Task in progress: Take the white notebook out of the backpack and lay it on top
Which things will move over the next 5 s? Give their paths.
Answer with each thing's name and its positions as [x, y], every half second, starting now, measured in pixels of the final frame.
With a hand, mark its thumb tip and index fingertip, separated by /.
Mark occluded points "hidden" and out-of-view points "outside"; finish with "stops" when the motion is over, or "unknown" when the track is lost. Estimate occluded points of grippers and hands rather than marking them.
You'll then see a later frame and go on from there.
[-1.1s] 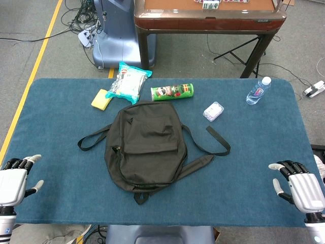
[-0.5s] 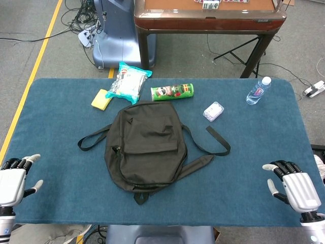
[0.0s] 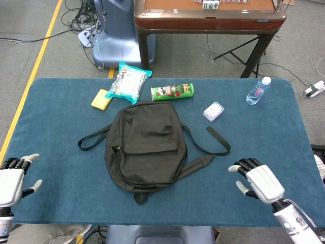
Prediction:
left robot hand: [41, 180]/[39, 155] [42, 180]/[40, 154] [43, 179]/[41, 153] [48, 177]/[48, 151] [59, 172]/[62, 147] [77, 168]/[83, 145] [101, 168]/[110, 148] [126, 167]/[137, 151] [132, 164]/[145, 150] [133, 162]/[147, 148] [134, 162]/[147, 150]
right robot hand: [237, 182]/[229, 169] [198, 185]/[186, 168] [172, 186]/[158, 169] [159, 182]/[146, 168] [152, 167]/[145, 157] [148, 144]/[144, 136] [150, 131]/[147, 123] [155, 123]/[154, 114] [158, 123]/[156, 115] [160, 125]/[158, 117] [160, 125]/[158, 117]

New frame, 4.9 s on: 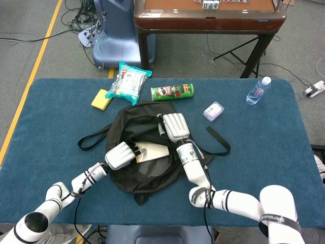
white notebook: [151, 150] [151, 151] [155, 150] [157, 149] [159, 148] [147, 145] [126, 133] [100, 110] [96, 102] [116, 115] [120, 138]
left robot hand: [134, 162]/[146, 150] [138, 161]/[152, 149] [143, 160]/[156, 148] [145, 158]/[157, 145] [149, 157]/[154, 147] [135, 149]/[137, 142] [110, 137]/[111, 131] [82, 122]/[82, 115] [80, 113]/[80, 105] [103, 125]/[103, 118] [114, 154]/[119, 131]
right robot hand: [159, 125]/[158, 117] [161, 124]/[159, 116] [162, 123]/[160, 115] [162, 121]/[161, 113] [165, 118]/[163, 110] [166, 118]/[165, 110] [167, 121]/[166, 113] [166, 124]/[164, 116] [161, 149]/[151, 131] [172, 158]/[158, 132] [188, 149]/[177, 121]

